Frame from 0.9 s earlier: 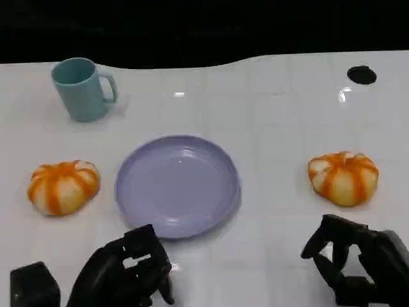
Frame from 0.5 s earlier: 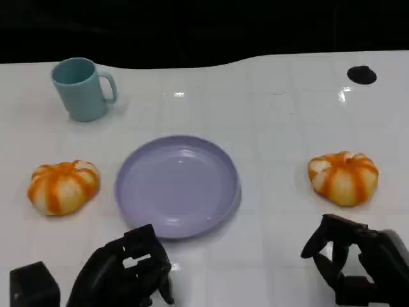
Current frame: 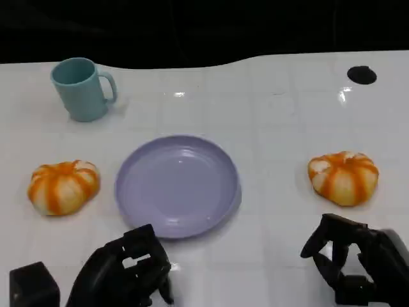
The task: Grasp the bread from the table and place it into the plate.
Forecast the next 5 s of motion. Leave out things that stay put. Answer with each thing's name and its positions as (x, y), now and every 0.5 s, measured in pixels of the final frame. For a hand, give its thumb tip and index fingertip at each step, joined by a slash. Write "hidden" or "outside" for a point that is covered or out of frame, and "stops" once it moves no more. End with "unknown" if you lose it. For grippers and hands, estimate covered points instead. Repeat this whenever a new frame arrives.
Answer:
orange striped bread roll: (343, 178) (343, 178) (343, 178) (343, 178) (343, 178) (343, 178) (344, 179) (345, 180) (316, 169) (278, 157) (241, 144)
right robot hand: (314, 255)/(302, 256) (318, 240)/(302, 231) (325, 229)/(308, 191) (336, 227)/(316, 164) (339, 222)/(319, 155) (340, 214)/(319, 150) (347, 207)/(320, 159) (341, 202)/(321, 172) (310, 194)/(293, 167) (274, 185)/(258, 158) (237, 176)/(223, 148)

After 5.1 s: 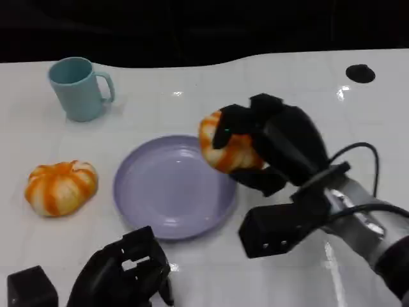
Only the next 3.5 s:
orange striped bread roll: (233, 141) (203, 153) (176, 170) (166, 196) stops
right robot hand: (230, 174)/(216, 146) (203, 184)/(181, 150) (181, 193)/(152, 152) (187, 201)/(157, 145) (222, 213)/(192, 155) (264, 226)/(240, 181) (296, 244)/(279, 227) (315, 255)/(303, 255)

